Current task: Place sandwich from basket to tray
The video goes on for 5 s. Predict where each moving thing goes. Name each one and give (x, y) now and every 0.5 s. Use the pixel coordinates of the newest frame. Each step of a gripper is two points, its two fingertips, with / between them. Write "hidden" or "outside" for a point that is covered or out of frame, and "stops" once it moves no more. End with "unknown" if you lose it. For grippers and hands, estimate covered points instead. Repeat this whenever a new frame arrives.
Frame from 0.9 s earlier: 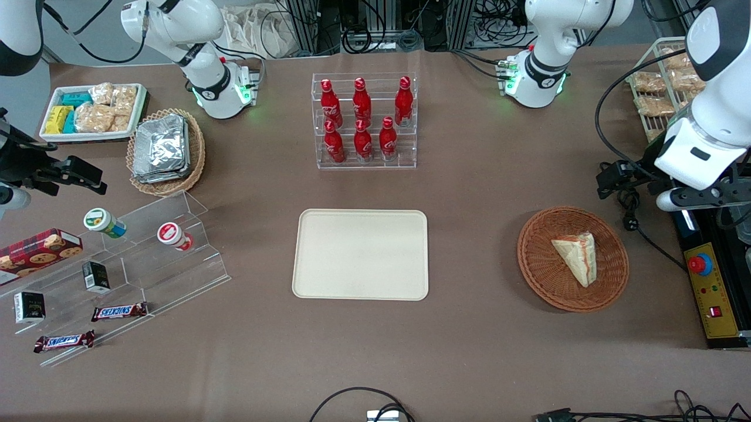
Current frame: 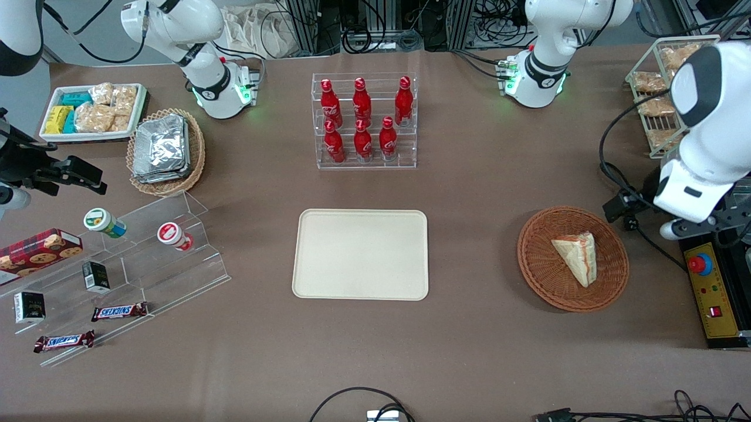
triangular sandwich: (577, 257) (577, 257) (577, 257) (577, 257) (588, 255) (545, 253) (484, 252) (422, 250) (404, 261) stops
gripper: (610, 219)/(652, 209) (587, 246)/(621, 235) (572, 250)/(602, 240) (575, 248)/(587, 243) (585, 247)/(592, 244) (609, 225)/(616, 223) (517, 195)/(525, 195) (420, 219)/(427, 220) (402, 244)/(407, 245) (400, 252)/(409, 253) (384, 256)/(416, 259)

